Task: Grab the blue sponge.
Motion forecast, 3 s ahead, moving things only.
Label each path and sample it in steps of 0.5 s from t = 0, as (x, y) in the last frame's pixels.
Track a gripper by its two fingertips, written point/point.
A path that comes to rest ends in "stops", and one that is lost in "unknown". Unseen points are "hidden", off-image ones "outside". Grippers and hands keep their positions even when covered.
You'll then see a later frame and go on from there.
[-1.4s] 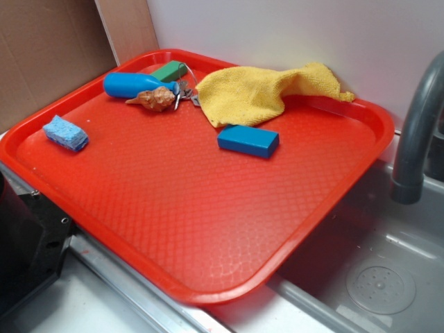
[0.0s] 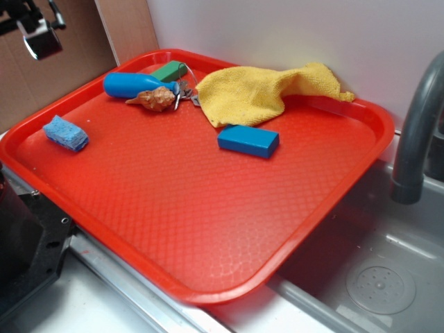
blue sponge: (66, 133) (66, 133) (66, 133) (64, 123) (76, 84) (94, 19) (64, 0)
robot's right gripper: (13, 85)/(63, 65) (42, 125)/(81, 99) (50, 156)/(90, 134) (59, 153)/(88, 141) (83, 89)/(120, 82) (128, 28)/(162, 31) (108, 11)/(120, 22)

